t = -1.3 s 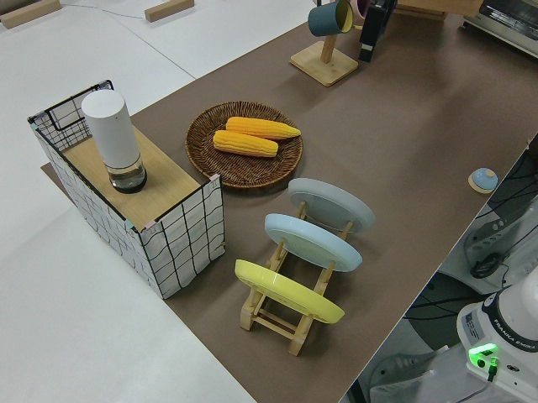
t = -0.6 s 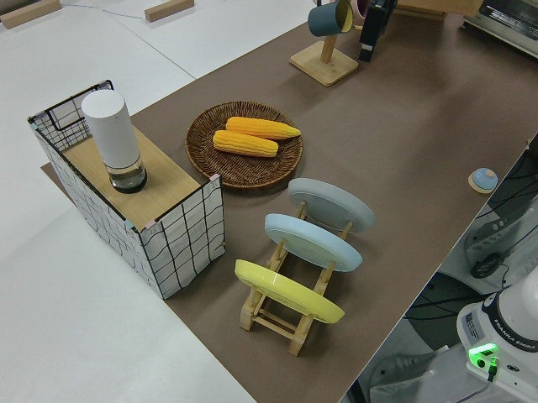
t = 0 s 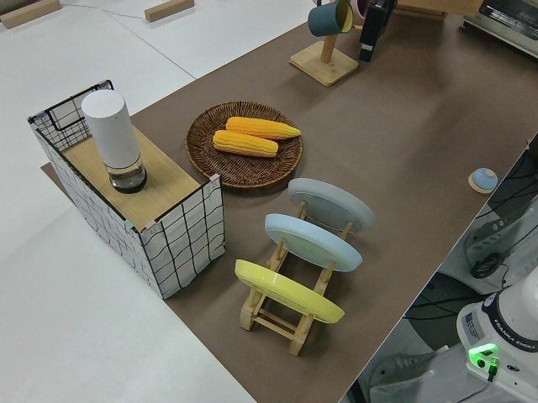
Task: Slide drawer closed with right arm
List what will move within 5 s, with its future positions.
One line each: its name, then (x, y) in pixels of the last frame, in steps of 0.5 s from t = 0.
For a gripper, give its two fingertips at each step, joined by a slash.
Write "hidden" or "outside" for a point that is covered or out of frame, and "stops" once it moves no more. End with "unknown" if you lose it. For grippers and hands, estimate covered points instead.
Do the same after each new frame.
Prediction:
right gripper: outside outside outside outside (459, 9)/(463, 10) (444, 13)/(448, 14) (435, 15)/(439, 16) outside outside outside outside

